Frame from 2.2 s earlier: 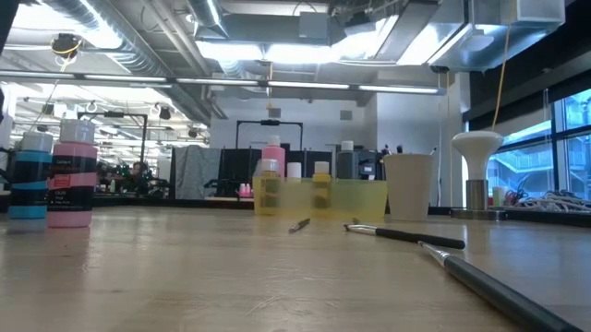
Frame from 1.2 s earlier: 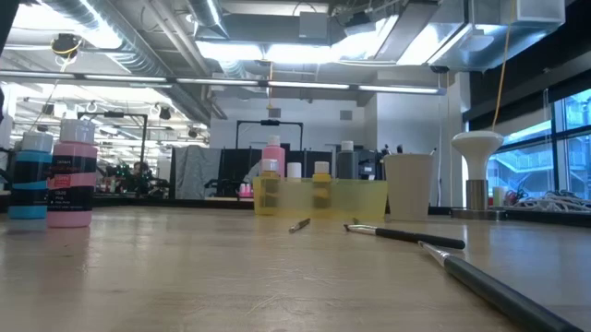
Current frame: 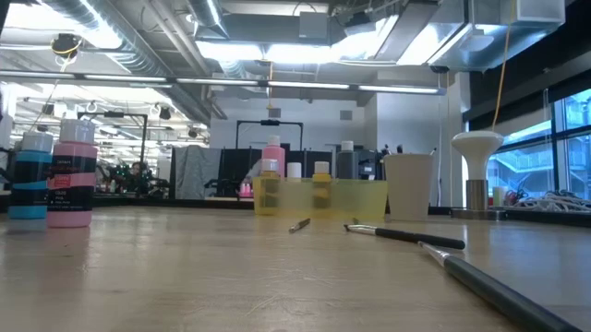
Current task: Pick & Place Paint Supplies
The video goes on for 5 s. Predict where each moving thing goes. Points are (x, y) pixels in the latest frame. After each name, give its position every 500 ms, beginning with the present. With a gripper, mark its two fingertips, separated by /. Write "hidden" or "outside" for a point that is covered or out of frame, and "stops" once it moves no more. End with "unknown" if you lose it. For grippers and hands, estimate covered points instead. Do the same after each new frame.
thin black paintbrush: hidden hidden hidden (461, 33) (440, 81) (420, 105) (407, 125) (407, 159) (407, 178) stops
robot's left gripper: outside outside (212, 42)/(214, 50) (251, 88)/(252, 87) (244, 109)/(245, 105) (237, 110)/(238, 105) (236, 109)/(236, 105) (236, 109)/(236, 104) (237, 106)/(236, 98) (247, 70)/(246, 50) (211, 34)/(206, 18)
robot's right gripper: outside outside outside (457, 22)/(457, 24) (435, 75)/(435, 76) (412, 101)/(414, 102) (400, 120)/(401, 121) (399, 125)/(402, 127) (394, 122)/(404, 128) (389, 109)/(399, 117) (391, 104)/(397, 112)

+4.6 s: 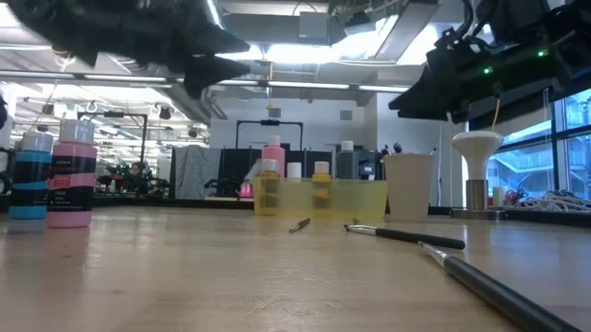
robot's left gripper: (251, 69)/(250, 50) (198, 14)/outside outside outside outside outside outside outside outside outside outside
robot's right gripper: (389, 107)/(398, 115) (392, 105)/(397, 113) (393, 101)/(397, 110) (389, 80)/(391, 94) (391, 70)/(391, 86) stops

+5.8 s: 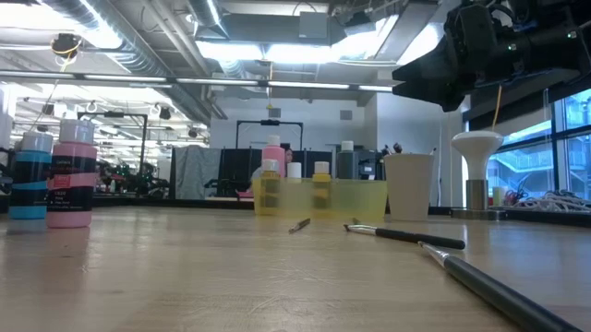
robot's right gripper: (392, 76)/(392, 91) (392, 76)/(392, 91) (392, 76)/(392, 91) (392, 73)/(392, 89) (392, 73)/(392, 89) (392, 73)/(392, 89) (391, 73)/(392, 89) (392, 73)/(392, 89) (392, 73)/(392, 89) (391, 71)/(391, 87) (392, 64)/(390, 82)

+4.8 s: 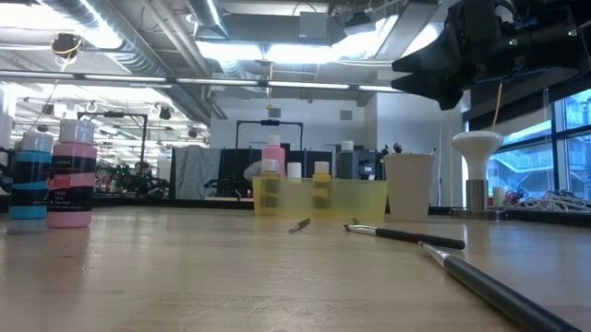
red paint bottle with white cap: hidden (130, 41) (235, 34) (281, 60) (289, 88) (308, 97) (306, 126) (304, 156) (305, 164) (303, 170) (299, 176)
robot's left gripper: outside outside outside (282, 27)/(285, 23) (291, 55)/(293, 53) (309, 66)/(310, 64) (308, 100)/(310, 99) (308, 125)/(310, 123) (307, 131)/(309, 129) (306, 135)/(309, 133) (303, 147)/(305, 145)
robot's right gripper: (392, 67)/(391, 85) (394, 59)/(390, 79) (399, 35)/(389, 57) (399, 19)/(389, 38) (391, 24)/(387, 38) (386, 35)/(385, 48) (386, 41)/(385, 53) (386, 42)/(384, 54) (386, 47)/(384, 58) stops

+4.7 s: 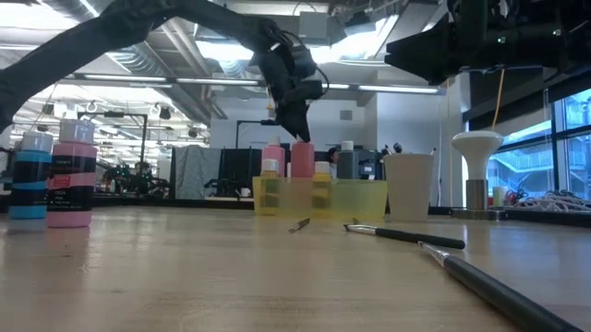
robot's left gripper: (305, 142)/(308, 140) (302, 147)/(305, 145) (305, 149)/(308, 146) (305, 150)/(308, 147) (302, 151)/(306, 148) (302, 143)/(307, 138) (303, 128)/(309, 122) (286, 67)/(291, 54) (258, 34)/(266, 8) outside outside
robot's right gripper: (386, 49)/(384, 60) (386, 52)/(384, 62) (386, 53)/(384, 63) (386, 54)/(384, 64) (386, 54)/(384, 64) (386, 53)/(384, 63) (386, 53)/(384, 63) (386, 55)/(384, 65) (389, 79)/(386, 88) (394, 34)/(385, 50) (395, 27)/(385, 42)

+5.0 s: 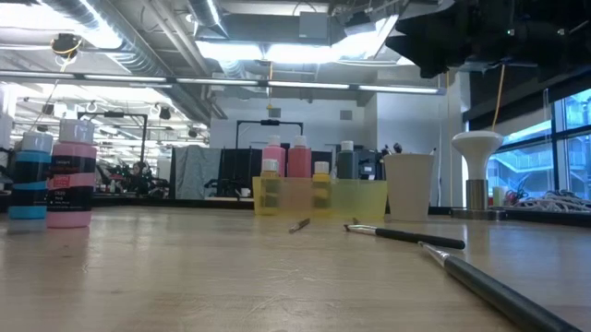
robot's right gripper: (395, 27)/(385, 42) (399, 19)/(386, 38) (399, 21)/(386, 41) (398, 24)/(386, 44) (393, 34)/(384, 53) (392, 37)/(384, 54) (392, 36)/(384, 55) (392, 34)/(384, 56) (391, 39)/(384, 60) stops

